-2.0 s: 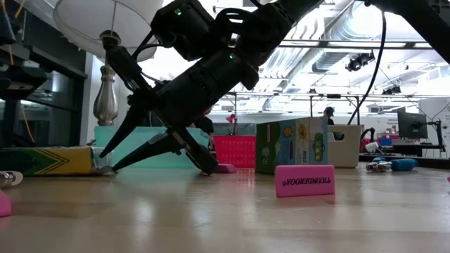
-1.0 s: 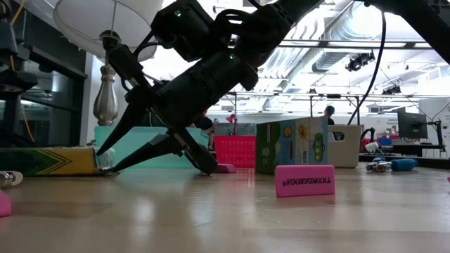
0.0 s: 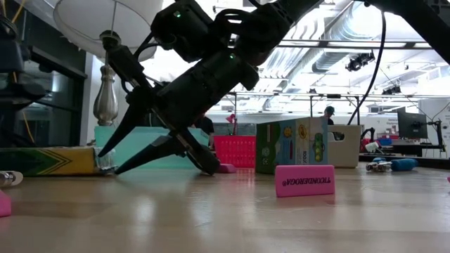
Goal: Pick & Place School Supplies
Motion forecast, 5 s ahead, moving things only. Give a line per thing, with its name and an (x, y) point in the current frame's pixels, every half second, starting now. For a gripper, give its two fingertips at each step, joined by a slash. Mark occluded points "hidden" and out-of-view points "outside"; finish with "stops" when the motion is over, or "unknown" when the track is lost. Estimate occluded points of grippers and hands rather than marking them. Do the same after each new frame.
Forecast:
yellow and green crayon box: (51, 161) (52, 161) (53, 161) (55, 161) (57, 161) stops
robot's right gripper: (109, 174)/(123, 186) (115, 179)/(129, 190) (116, 176)/(129, 187) (125, 181)/(132, 187) (127, 181)/(132, 185) (130, 182)/(135, 186) (130, 182)/(135, 186) (125, 178)/(130, 181) (127, 176)/(129, 178) (128, 177)/(128, 177) (122, 164)/(122, 164)

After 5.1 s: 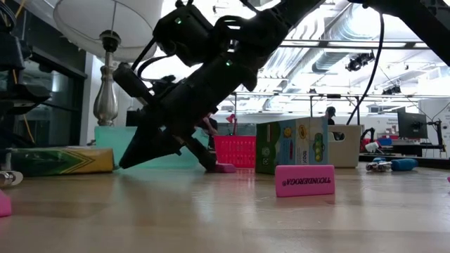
yellow and green crayon box: (60, 161) (67, 151) (73, 142) (77, 134) (76, 133) (70, 132) (67, 131) stops
robot's left gripper: outside outside outside outside outside outside outside outside outside (39, 74)/(30, 72) (48, 69)/(24, 65)
robot's right gripper: (123, 161)/(123, 162) (117, 132)/(117, 132) (118, 110)/(118, 110) (119, 92)/(119, 92) (115, 89)/(115, 89) (107, 82)/(107, 82) stops

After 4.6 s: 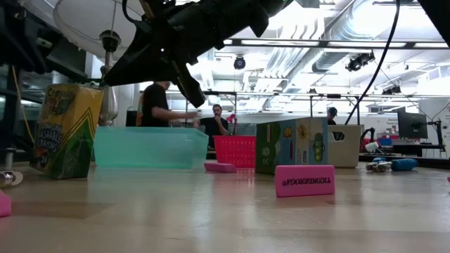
yellow and green crayon box: (66, 131) (66, 131) (66, 131) (65, 131) (64, 130) (63, 130) (63, 130) (63, 130) (97, 98) (139, 83) (161, 86)
robot's left gripper: (43, 66)/(33, 64) (50, 70)/(21, 66) (63, 74)/(27, 67) (76, 85)/(40, 73) (80, 112)/(40, 103) (68, 109)/(43, 103) (63, 108)/(45, 103) (65, 109)/(48, 103) (92, 78)/(79, 72) (139, 66)/(136, 60) (149, 75)/(153, 70)
robot's right gripper: (108, 81)/(108, 81) (107, 80)/(107, 80) (106, 79)/(106, 79) (105, 78)/(106, 79) (102, 74)/(102, 74) (101, 73)/(102, 73) (97, 67)/(103, 76) (98, 56)/(111, 82) (130, 22)/(137, 46) outside outside

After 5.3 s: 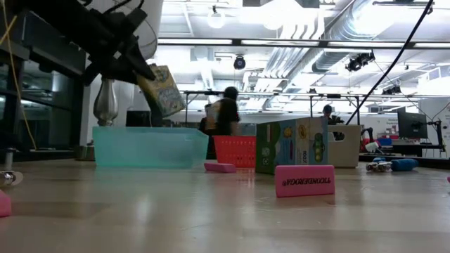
yellow and green crayon box: (161, 91) (168, 126) (170, 132) (171, 134) (177, 144) (177, 146) (176, 145) (173, 145) (170, 146) (168, 146) (165, 146)
robot's left gripper: (147, 81)/(153, 76) (152, 113)/(160, 109) (163, 117)/(170, 112) (164, 117)/(172, 111) (172, 137)/(181, 130) (168, 138)/(182, 129) (165, 135)/(178, 126) (162, 139)/(177, 129) (159, 140)/(174, 131) (143, 131)/(158, 123) (141, 132)/(156, 124)

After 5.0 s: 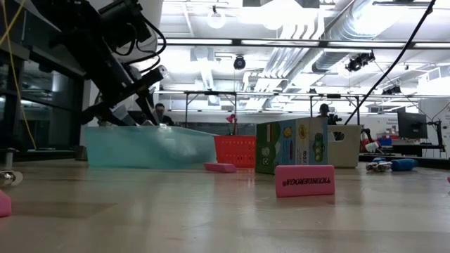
yellow and green crayon box: (165, 146) (166, 146) (166, 146) (166, 147) (169, 152) stops
robot's left gripper: (141, 132)/(156, 124) (146, 129)/(160, 122) (141, 132)/(156, 125) (142, 131)/(155, 126) (135, 141)/(156, 136) (141, 138)/(161, 132) (166, 107)/(178, 96) (164, 59)/(160, 38) (145, 41)/(124, 13) (131, 54)/(103, 32) (130, 56)/(102, 35)
robot's right gripper: outside outside outside outside outside outside outside outside outside (257, 6)/(268, 18) (274, 52)/(284, 54)

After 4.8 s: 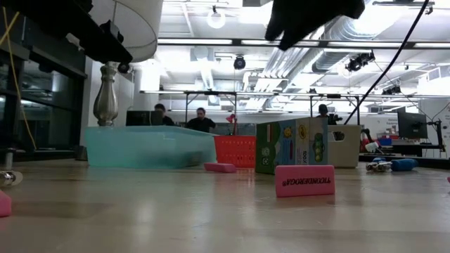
robot's left gripper: (130, 56)/(102, 34) (130, 56)/(102, 35) (130, 57)/(102, 34) (130, 57)/(102, 34) (130, 57)/(102, 34) (133, 50)/(107, 26) (138, 51)/(114, 27) stops
robot's right gripper: (271, 44)/(282, 50) (295, 58)/(302, 58) (326, 91)/(332, 90) (331, 89)/(334, 88) (316, 111)/(333, 103) (320, 120)/(342, 119) (309, 126)/(331, 125) (293, 141)/(316, 138) (290, 149)/(309, 145) (296, 149)/(305, 147) (296, 149)/(304, 146)

